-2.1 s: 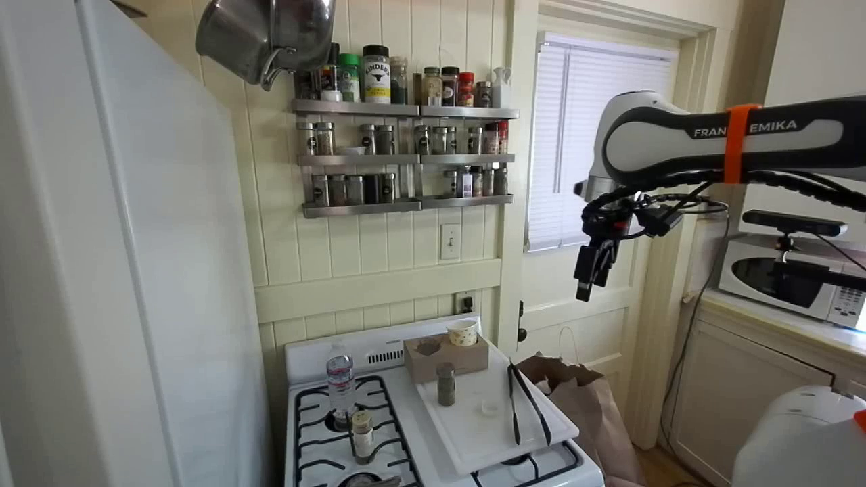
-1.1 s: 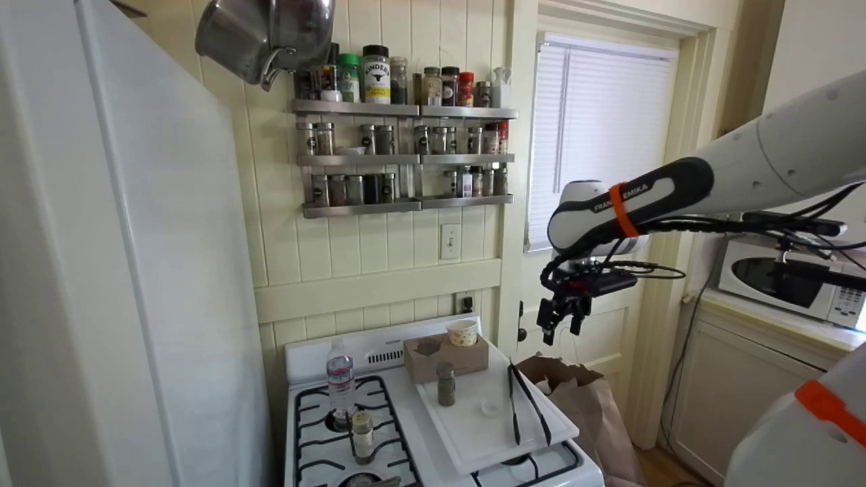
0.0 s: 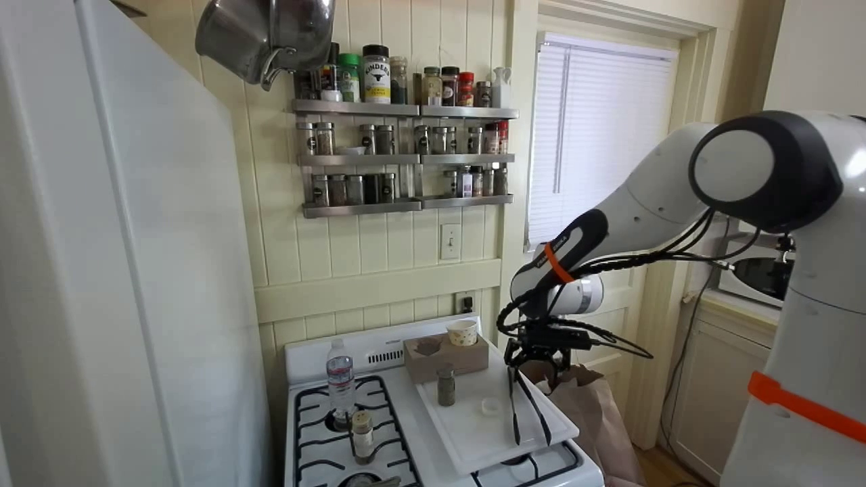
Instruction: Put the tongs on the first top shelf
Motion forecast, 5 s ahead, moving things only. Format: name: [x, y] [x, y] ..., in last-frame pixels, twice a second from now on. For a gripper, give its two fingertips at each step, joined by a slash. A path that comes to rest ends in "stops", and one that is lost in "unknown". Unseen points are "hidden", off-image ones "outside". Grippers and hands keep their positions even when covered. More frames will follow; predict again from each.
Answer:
black tongs: [525, 405] [525, 405] [526, 405] [526, 405] [526, 405] [526, 405] [526, 405] [526, 405] [526, 405] [528, 398] [525, 377]
gripper: [551, 383]/[516, 381] [548, 397]/[512, 391] [545, 382]/[510, 377] [549, 386]/[513, 383] [565, 396]/[533, 394] [561, 395]/[533, 393] [550, 389]/[530, 389] [540, 387]/[521, 387] [537, 395]/[523, 395] [531, 398]/[528, 398] [530, 368]/[528, 369]

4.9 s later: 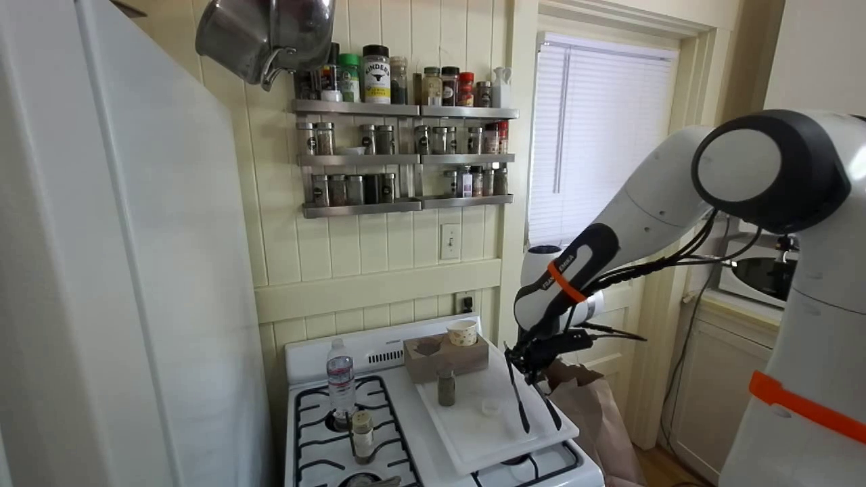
black tongs: [529, 391] [519, 337] [516, 283] [513, 229] [509, 168] [505, 107] [513, 53] [511, 51] [521, 38] [510, 38] [507, 38]
gripper: [531, 383]/[528, 384] [523, 317]/[520, 319] [520, 264]/[518, 265] [513, 215]/[510, 216] [521, 127]/[518, 128] [513, 105]/[510, 105] [523, 48]/[519, 48] [521, 46]/[518, 46] [539, 32]/[536, 32] [530, 28]/[527, 27] [514, 33]/[511, 33]

